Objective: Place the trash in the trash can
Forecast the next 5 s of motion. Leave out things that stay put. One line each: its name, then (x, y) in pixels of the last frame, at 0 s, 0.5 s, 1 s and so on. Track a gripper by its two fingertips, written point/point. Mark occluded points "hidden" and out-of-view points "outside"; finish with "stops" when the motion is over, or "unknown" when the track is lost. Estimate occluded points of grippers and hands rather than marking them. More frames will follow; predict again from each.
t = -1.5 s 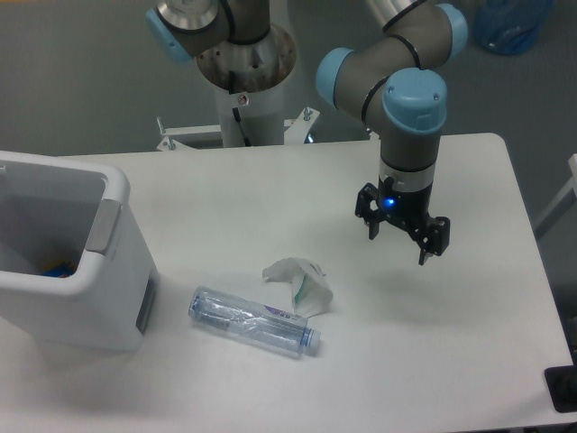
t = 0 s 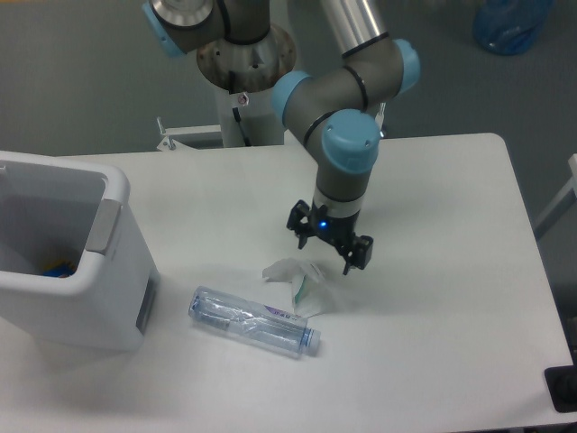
crumpled white plastic wrapper: (301, 284) (299, 285) (297, 286) (270, 281) (256, 275) (191, 250) (78, 217) (29, 210) (60, 261) (72, 252) (72, 252)
gripper: (346, 270)/(305, 247) (316, 277)/(273, 257) (319, 275)/(274, 262) (298, 275)/(298, 275) (290, 273)/(290, 273) (227, 250)/(227, 250) (122, 218)/(122, 218) (83, 223)/(22, 183) (91, 224)/(26, 183) (208, 271)/(142, 243) (318, 297)/(260, 292)

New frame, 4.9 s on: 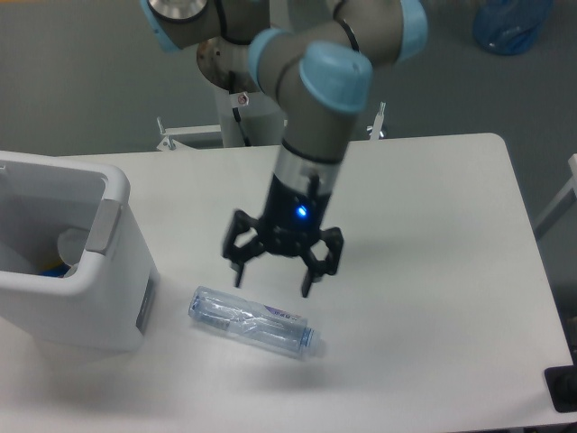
clear plastic bottle: (253, 322) (253, 322) (253, 322) (253, 322) (253, 322) (253, 322) (252, 325) (250, 328) (246, 327) (240, 323) (184, 317)
gripper: (312, 291)/(252, 284) (325, 299)/(274, 308) (318, 302)/(273, 320) (317, 320)/(277, 347) (311, 315)/(274, 345) (307, 317)/(272, 349) (302, 328)/(265, 359) (288, 349)/(260, 368) (293, 355)/(266, 373) (280, 351)/(242, 360) (228, 347)/(176, 342)

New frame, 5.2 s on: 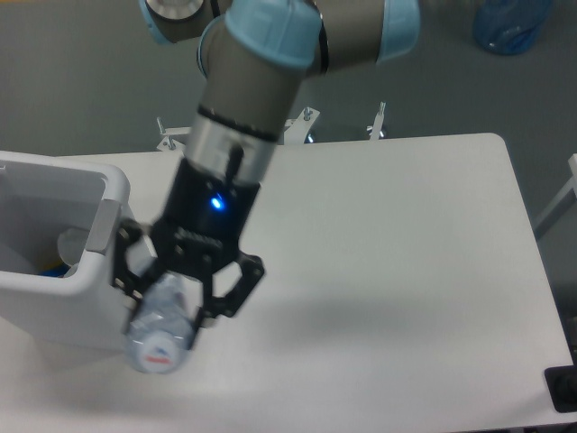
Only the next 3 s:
clear plastic bottle: (163, 316) (95, 275) (28, 235) hidden hidden hidden hidden
gripper: (192, 339)/(136, 326) (78, 269)/(18, 235) outside (21, 255)/outside (140, 275)/(68, 228) (338, 301)/(270, 279) (397, 290)/(337, 277)

